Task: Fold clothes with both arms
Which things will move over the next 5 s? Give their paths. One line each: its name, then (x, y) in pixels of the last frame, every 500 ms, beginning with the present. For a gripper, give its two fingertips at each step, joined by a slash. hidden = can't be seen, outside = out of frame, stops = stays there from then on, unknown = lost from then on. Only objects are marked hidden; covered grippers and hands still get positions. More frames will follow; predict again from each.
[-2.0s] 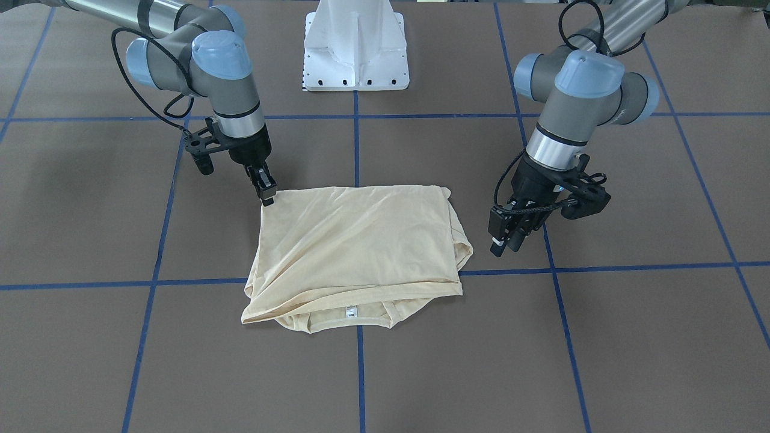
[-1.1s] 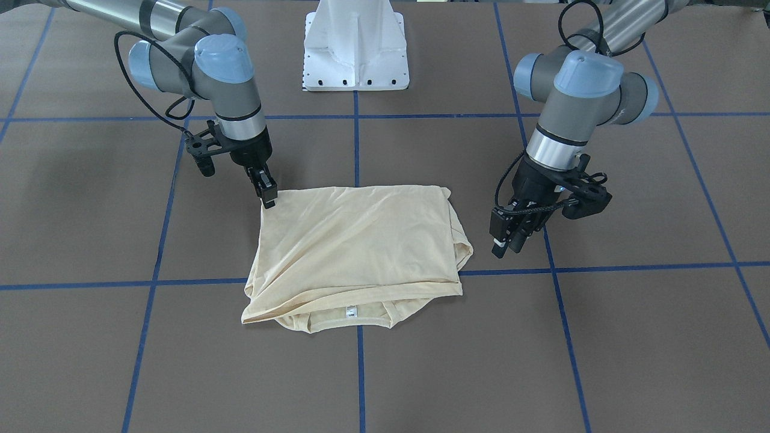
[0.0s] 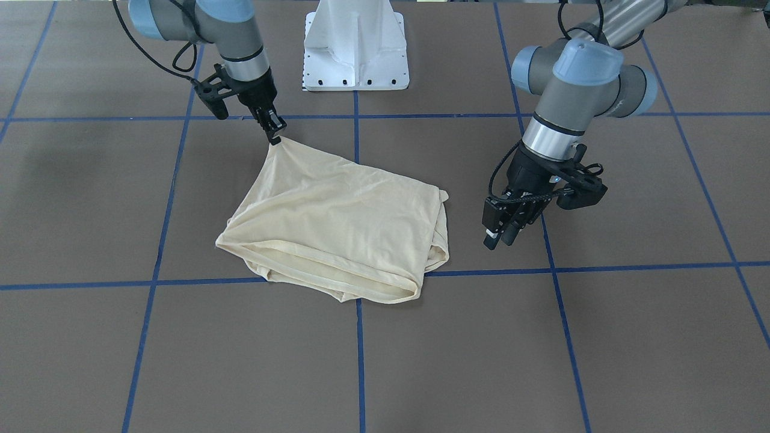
cream T-shirt: (338, 224) (328, 200) (318, 177) (313, 165) (313, 165) (313, 165) (319, 170) (331, 187) (345, 208) (358, 229) (362, 235)
robot's left gripper: (505, 243)/(488, 247) (485, 218)/(468, 221) (454, 189)/(437, 191) (427, 165)/(411, 168) (418, 159)/(402, 162) (412, 159)/(400, 162) (408, 170)/(407, 170) (426, 217)/(425, 217) (433, 287)/(432, 287) (466, 282)/(441, 282) (491, 241)/(466, 240)
robot's right gripper: (276, 141)/(275, 141) (286, 84)/(285, 84) (294, 68)/(278, 56) (279, 102)/(256, 81) (256, 159)/(233, 136) (252, 167)/(229, 143) (250, 168)/(227, 144) (246, 170)/(224, 145) (240, 176)/(218, 150) (273, 186)/(251, 161) (307, 194)/(289, 170)

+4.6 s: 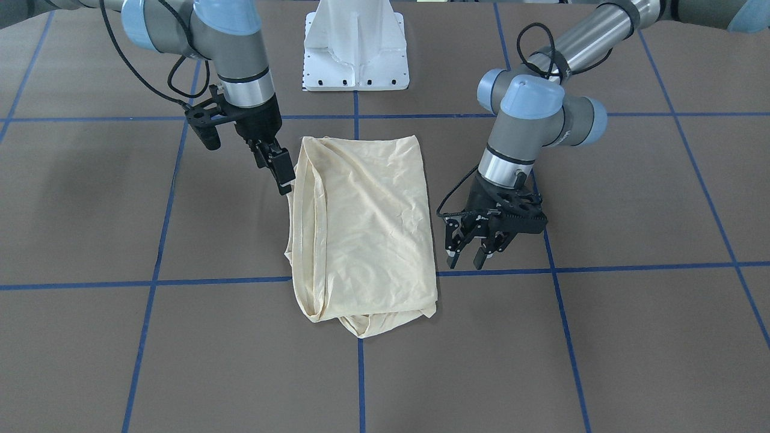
robot's left gripper: (475, 268)/(450, 267) (494, 237)/(469, 236) (495, 234)/(470, 233) (494, 234)/(469, 233) (492, 234)/(467, 233) (491, 233)/(466, 232) (490, 231)/(466, 230) (490, 230)/(465, 229) (485, 222)/(461, 222) (457, 184)/(440, 186) (430, 150)/(416, 154)
robot's right gripper: (285, 192)/(264, 168) (313, 189)/(295, 166) (326, 169)/(308, 148) (327, 171)/(308, 148) (325, 168)/(306, 145) (322, 166)/(304, 143) (322, 165)/(305, 145) (316, 157)/(314, 155) (315, 152)/(315, 151) (311, 149)/(310, 148) (310, 148)/(310, 147)

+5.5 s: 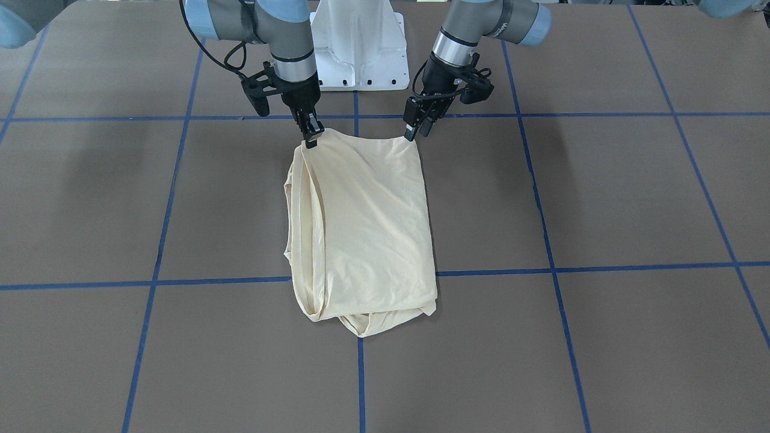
cream T-shirt: (362, 233) (362, 233) (361, 232) (361, 231) (360, 213) (359, 186) (364, 197) (369, 211) (375, 225) (374, 231) (373, 236)
robot's left gripper: (423, 137)/(409, 141) (418, 136)/(405, 141) (412, 139)/(402, 142) (408, 139)/(407, 139) (403, 107)/(403, 107) (394, 82)/(394, 82) (416, 129)/(416, 129) (425, 172)/(425, 172) (441, 227)/(441, 227) (479, 274)/(462, 282) (482, 258)/(456, 266)
robot's right gripper: (311, 147)/(310, 146) (312, 146)/(311, 145) (311, 146)/(311, 145) (311, 145)/(311, 144) (304, 134)/(303, 133) (297, 118)/(296, 117) (306, 161)/(305, 160) (315, 205)/(315, 204) (323, 243)/(322, 240) (324, 307)/(309, 280) (295, 315)/(273, 278)

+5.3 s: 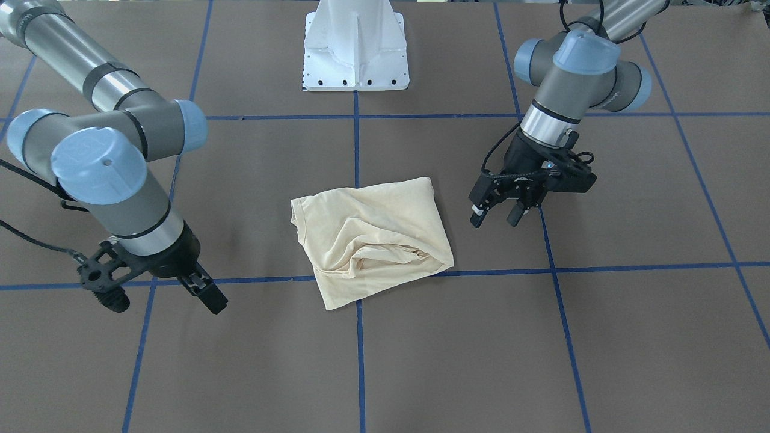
robot's left gripper: (508, 226)/(475, 227) (601, 190)/(558, 179) outside/(720, 179) outside outside outside outside outside outside stops
robot's right gripper: (222, 308)/(193, 277) (55, 285)/(11, 268) outside outside outside outside outside outside outside stops

